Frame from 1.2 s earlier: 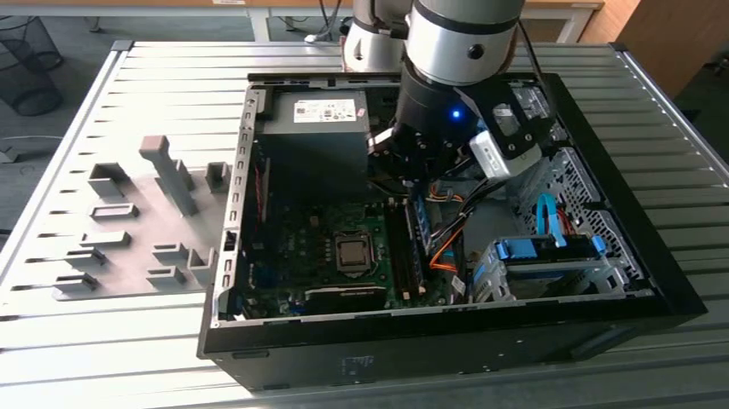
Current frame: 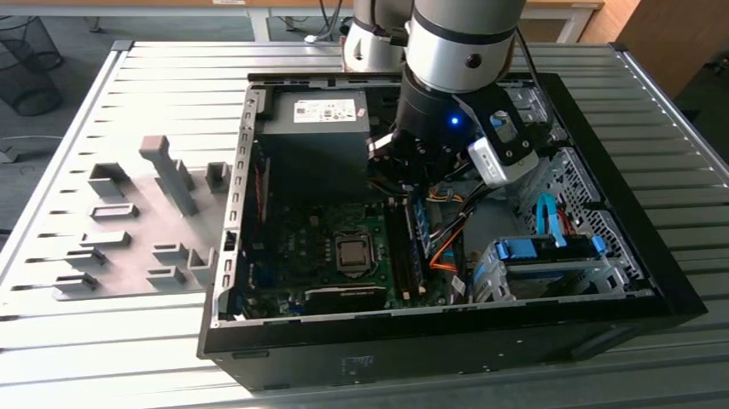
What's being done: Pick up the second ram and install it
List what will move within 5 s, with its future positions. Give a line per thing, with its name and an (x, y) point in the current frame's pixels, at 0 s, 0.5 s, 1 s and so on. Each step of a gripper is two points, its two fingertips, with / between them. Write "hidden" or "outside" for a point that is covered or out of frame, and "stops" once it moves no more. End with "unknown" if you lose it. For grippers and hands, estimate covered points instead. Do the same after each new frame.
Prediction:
RAM stick: (421, 225) (419, 229) (417, 233) (415, 237) (414, 240) (412, 244) (411, 245) stops
gripper: (415, 205)/(412, 205) (415, 205)/(412, 205) (411, 209)/(408, 209) (409, 212)/(406, 212) (407, 215)/(404, 215) (404, 219)/(401, 219) (403, 222)/(400, 222) (403, 222)/(400, 222) (403, 225)/(400, 225) (402, 229)/(399, 229) (401, 232)/(399, 233)

